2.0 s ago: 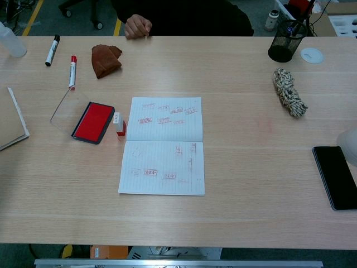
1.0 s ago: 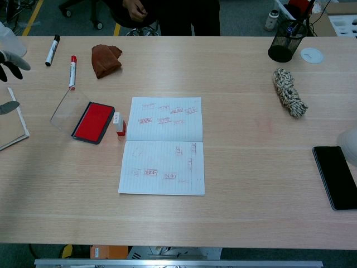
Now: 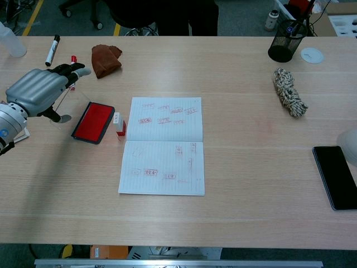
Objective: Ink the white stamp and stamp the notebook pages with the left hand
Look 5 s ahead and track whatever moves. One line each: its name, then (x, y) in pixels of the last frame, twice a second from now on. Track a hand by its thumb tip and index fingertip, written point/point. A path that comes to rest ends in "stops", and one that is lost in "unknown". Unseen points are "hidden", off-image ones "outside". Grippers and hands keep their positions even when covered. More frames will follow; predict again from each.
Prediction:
white stamp with red base: (119, 124) (119, 124) (119, 124) (119, 124) (119, 124) (119, 124) (119, 124) (119, 124) (116, 125) (110, 128) (110, 128)
red ink pad with clear lid: (85, 117) (84, 117) (78, 116) stops
left five-fingered robot hand: (70, 117)/(90, 71) (60, 120)/(83, 79) (54, 113)/(78, 73) (66, 111)/(89, 75) (96, 118)/(119, 95) (106, 120)/(130, 103) (104, 123)/(126, 109) (103, 127)/(123, 114) (98, 130)/(117, 118) (91, 135)/(108, 120) (94, 128)/(112, 115)

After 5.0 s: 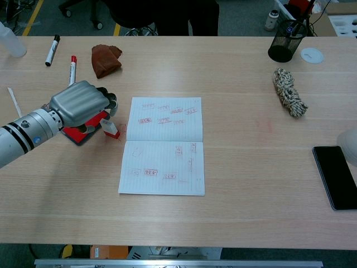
white stamp with red base: (110, 128) (110, 128) (110, 128) (110, 128) (110, 128) (109, 129) (110, 130) (110, 132) (111, 133) (110, 131) (101, 117)
left five-fingered robot hand: (94, 128)/(112, 115) (96, 121)/(113, 107) (99, 127)/(114, 114) (98, 130)/(112, 118) (98, 131)/(110, 121) (99, 133)/(109, 124) (103, 133)/(112, 126) (105, 133)/(112, 128) (107, 134)/(113, 130) (105, 130)/(112, 127) (94, 116)/(101, 113)

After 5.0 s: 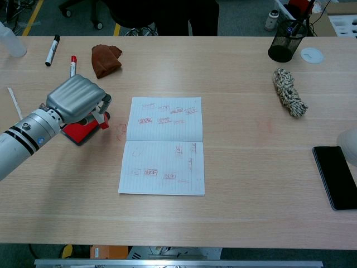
white stamp with red base: (101, 117) (90, 112) (92, 115) (91, 114) (89, 110) (90, 112) (92, 112) (99, 113) (114, 121) (126, 126) (131, 127)
left five-fingered robot hand: (94, 116)/(101, 113) (85, 113)/(92, 109) (86, 115)/(93, 112) (86, 114)/(93, 111) (84, 111)/(91, 107) (85, 113)/(92, 109) (87, 113)/(94, 109) (92, 114)/(99, 110) (107, 121)/(115, 117) (118, 124)/(126, 121) (124, 126)/(132, 123)

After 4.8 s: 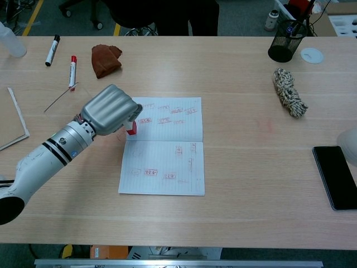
white stamp with red base: (129, 126) (133, 129) (133, 129) (131, 131) (130, 136) (131, 146) (132, 150) (133, 150) (132, 150) (129, 151) (133, 160)
left five-fingered robot hand: (122, 125)/(130, 121) (127, 128)/(135, 125) (127, 128)/(136, 125) (124, 130)/(132, 127) (122, 135)/(131, 131) (124, 145)/(133, 141) (126, 149)/(135, 146) (128, 149)/(137, 146) (126, 149)/(134, 146) (122, 150)/(131, 146) (126, 159)/(135, 155)

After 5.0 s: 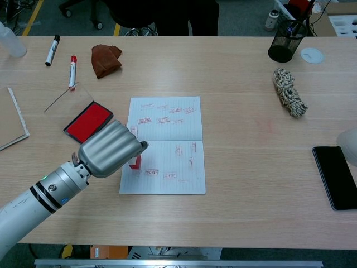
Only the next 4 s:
white stamp with red base: (133, 160) (131, 165) (132, 165) (128, 150) (114, 140) (105, 143) stops
left five-fingered robot hand: (126, 159)/(135, 155) (125, 165)/(134, 161) (126, 165)/(135, 161) (120, 149)/(129, 145) (106, 139)/(114, 134) (97, 142)/(106, 138) (95, 146)/(106, 140) (86, 137)/(100, 125) (75, 123)/(90, 107)

